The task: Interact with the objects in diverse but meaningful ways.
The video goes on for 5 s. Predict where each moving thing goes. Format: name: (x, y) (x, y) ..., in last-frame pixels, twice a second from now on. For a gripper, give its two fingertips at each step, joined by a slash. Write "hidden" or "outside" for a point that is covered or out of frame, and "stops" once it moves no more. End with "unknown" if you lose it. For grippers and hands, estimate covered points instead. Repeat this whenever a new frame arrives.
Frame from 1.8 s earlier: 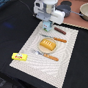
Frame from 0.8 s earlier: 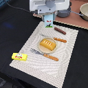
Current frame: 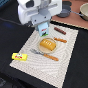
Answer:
light blue milk carton: (43, 29) (40, 40) (39, 50) (39, 54) (38, 58) (39, 59) stops
gripper: (38, 27)/(47, 24) (34, 38)/(44, 34) (33, 48)/(43, 45) (32, 57)/(42, 54) (33, 59)/(41, 54) (32, 60)/(43, 53) (34, 60)/(46, 51) (30, 54)/(42, 43) (27, 52)/(35, 40) (22, 55)/(27, 43) (18, 58)/(24, 47)

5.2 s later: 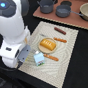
yellow butter box: (20, 57) (20, 57) (20, 57) (20, 57) (20, 56) (24, 48) (35, 35) (46, 24) (53, 16) (51, 18) (48, 22)
gripper: (19, 60)/(25, 48) (18, 61)/(24, 49) (17, 61)/(23, 50) (20, 58)/(22, 54) (20, 59)/(22, 54) (23, 50)/(26, 45) (37, 33)/(39, 28) (49, 21)/(50, 17) (55, 16)/(55, 12) (55, 16)/(54, 13) (50, 22)/(49, 18)

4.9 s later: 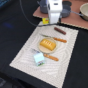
yellow butter box: (49, 21) (44, 25) (44, 27) stops
gripper: (51, 20)/(50, 17) (46, 25)/(46, 22) (46, 27)/(45, 22) (49, 25)/(50, 18) (55, 23)/(58, 16) (61, 27)/(63, 19) (59, 28)/(66, 21) (57, 30)/(64, 23) (55, 31)/(62, 25) (54, 32)/(61, 27) (54, 32)/(60, 28)

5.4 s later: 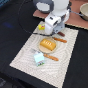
brown toy sausage: (59, 33) (60, 31) (65, 24) (69, 12) (69, 7) (65, 6) (60, 4) hidden hidden hidden hidden
gripper: (55, 32)/(58, 29) (57, 31)/(58, 29) (62, 22)/(64, 20) (65, 9)/(67, 8) (65, 5)/(67, 3) (61, 4)/(63, 3) (57, 2)/(58, 1) outside outside outside outside

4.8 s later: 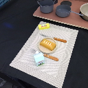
brown toy sausage: hidden (66, 0) (66, 3) (65, 7) (63, 11) stops
gripper: outside outside (64, 0)/outside (63, 2)/outside (61, 4)/outside (55, 7)/(60, 1) (50, 11)/(55, 6) (50, 14)/(52, 7) (49, 18)/(49, 11) (46, 23)/(46, 15) (43, 24)/(43, 17)

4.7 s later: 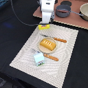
yellow butter box: (44, 27) (44, 27) (44, 27) (44, 27) (43, 26) (40, 21) (36, 17) (30, 25) (25, 32) (26, 36) (28, 38)
gripper: (45, 23)/(45, 16) (42, 25)/(42, 18) (43, 28)/(43, 21) (44, 28)/(43, 23) (44, 27)/(43, 24) (41, 20)/(41, 17) (35, 17)/(35, 14) (29, 24)/(29, 20) (23, 33)/(23, 29) (24, 36)/(24, 33) (27, 39)/(26, 35)

